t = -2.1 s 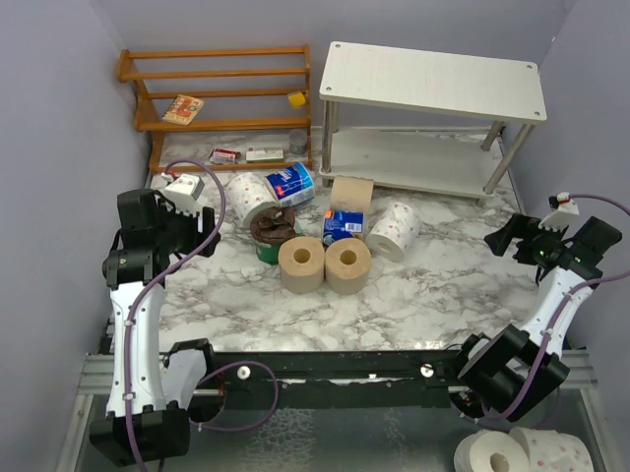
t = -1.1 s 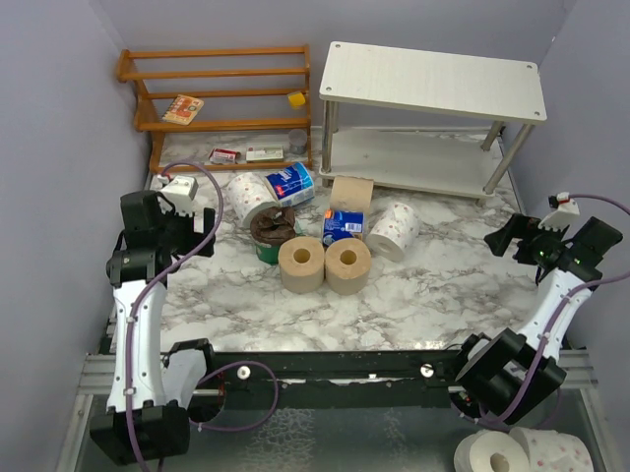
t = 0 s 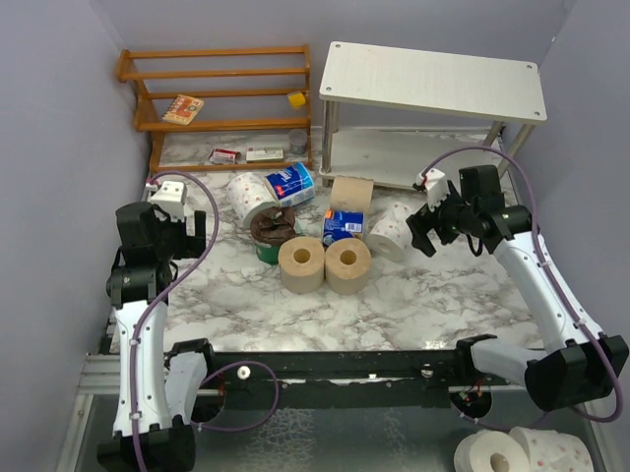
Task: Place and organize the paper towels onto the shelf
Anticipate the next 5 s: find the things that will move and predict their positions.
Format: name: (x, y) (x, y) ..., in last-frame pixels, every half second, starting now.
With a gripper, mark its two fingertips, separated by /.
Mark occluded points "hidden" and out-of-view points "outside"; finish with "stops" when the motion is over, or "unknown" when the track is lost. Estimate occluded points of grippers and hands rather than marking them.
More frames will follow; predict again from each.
white dotted paper roll: (394, 231) (394, 231) (394, 231) (393, 230) (393, 226) (389, 230) (385, 233) (385, 228) (389, 188) (374, 188) (382, 185)
robot's right gripper: (412, 244)/(436, 219) (391, 261)/(410, 231) (392, 252)/(409, 229) (392, 254)/(406, 235) (395, 239)/(399, 234) (398, 236)/(399, 234) (402, 241)/(404, 239) (394, 237)/(396, 236) (400, 201)/(402, 200) (389, 202)/(391, 202) (389, 201)/(390, 201)

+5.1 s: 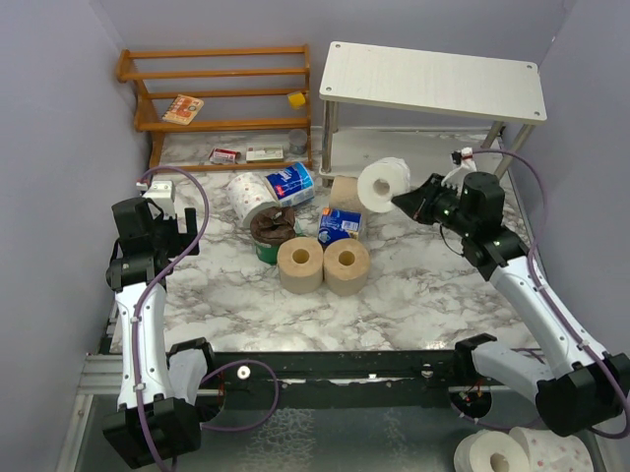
white dotted paper roll: (384, 185) (413, 186) (434, 169) (452, 156) (461, 153) (468, 152) stops
robot's right gripper: (397, 198)/(398, 198) (422, 195)/(423, 197) (441, 177)/(441, 179) (453, 165)/(453, 167) (461, 161)/(460, 163) (464, 156)/(463, 158) (475, 150)/(473, 160) (468, 138)/(468, 164) (417, 162)/(435, 166) (364, 209)/(385, 202) (359, 230)/(378, 227)

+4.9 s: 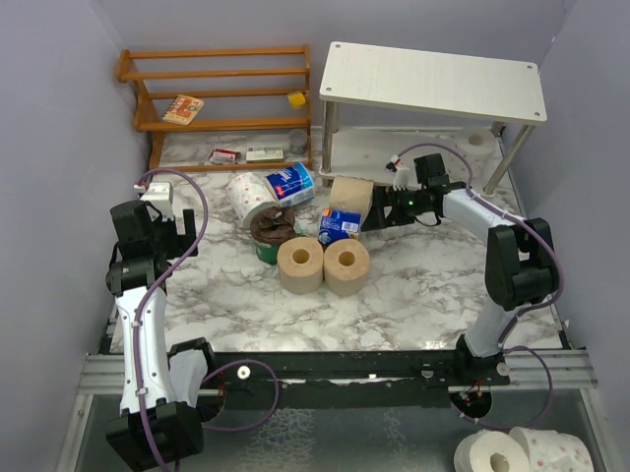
blue wrapped paper roll: (341, 227) (341, 227) (341, 227) (340, 227) (340, 227) (346, 215) (354, 200) (375, 187) (397, 169) (405, 154) (416, 152)
robot's right gripper: (361, 229)/(381, 225) (351, 228)/(369, 225) (347, 228)/(363, 225) (348, 224)/(362, 222) (347, 221)/(359, 220) (350, 222)/(351, 222) (362, 188)/(363, 187) (384, 188)/(385, 186) (400, 149)/(401, 148) (408, 134)/(409, 132) (423, 131)/(424, 130)

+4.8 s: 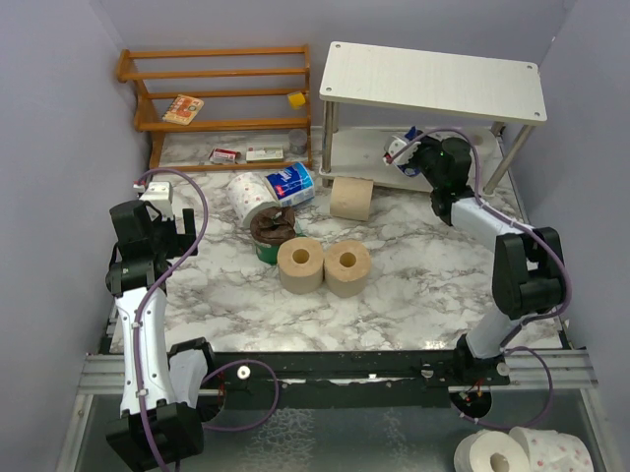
blue wrapped paper roll: (411, 151) (422, 152) (425, 155) stops
brown paper roll: (348, 268) (348, 268) (348, 268) (348, 268) (348, 268) (348, 268) (348, 268) (348, 268) (347, 266) (364, 246) (386, 221)
robot's right gripper: (416, 132)/(416, 131) (423, 134)/(424, 133) (413, 152)/(432, 130) (397, 174)/(417, 135) (397, 249)/(402, 207) (396, 256)/(399, 221) (371, 292)/(367, 260) (351, 286)/(349, 257) (345, 284)/(344, 255) (346, 280)/(346, 268) (356, 269)/(355, 265)

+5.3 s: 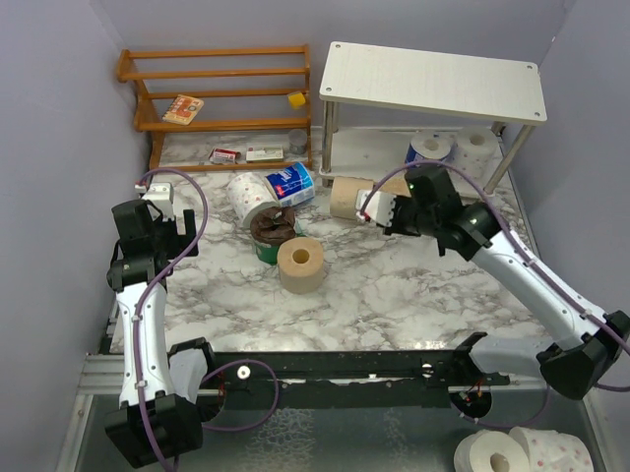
brown paper roll: (401, 205) (427, 144) (448, 90) (458, 70) stops
brown paper roll: (351, 198) (351, 198) (351, 198) (351, 198) (351, 198) (351, 198) (351, 198) (351, 198) (351, 197) (351, 195) (396, 192)
robot's right gripper: (393, 217)/(394, 212) (441, 99)/(445, 94) (443, 89)/(447, 84) (432, 90)/(458, 59) (434, 57)/(469, 19) (364, 162)/(378, 120) (367, 222)/(387, 202) (356, 213)/(374, 202) (356, 207)/(368, 201) (361, 201)/(363, 200) (408, 181)/(409, 178)

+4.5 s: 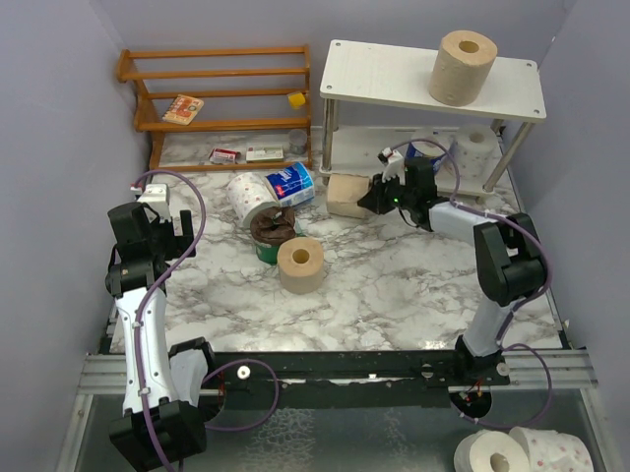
brown paper roll: (348, 196) (393, 192) (446, 174) (499, 108) (522, 85) (538, 72) (541, 59) (529, 61) (519, 67) stops
robot's right gripper: (360, 201)/(362, 201) (403, 177)/(404, 175) (464, 188)/(464, 185) (526, 131)/(526, 128) (522, 97)/(521, 94) (570, 92)/(570, 89) (550, 71)/(550, 68) (540, 77)/(540, 72) (545, 76)/(552, 33) (502, 160)/(510, 124) (433, 238)/(438, 194)

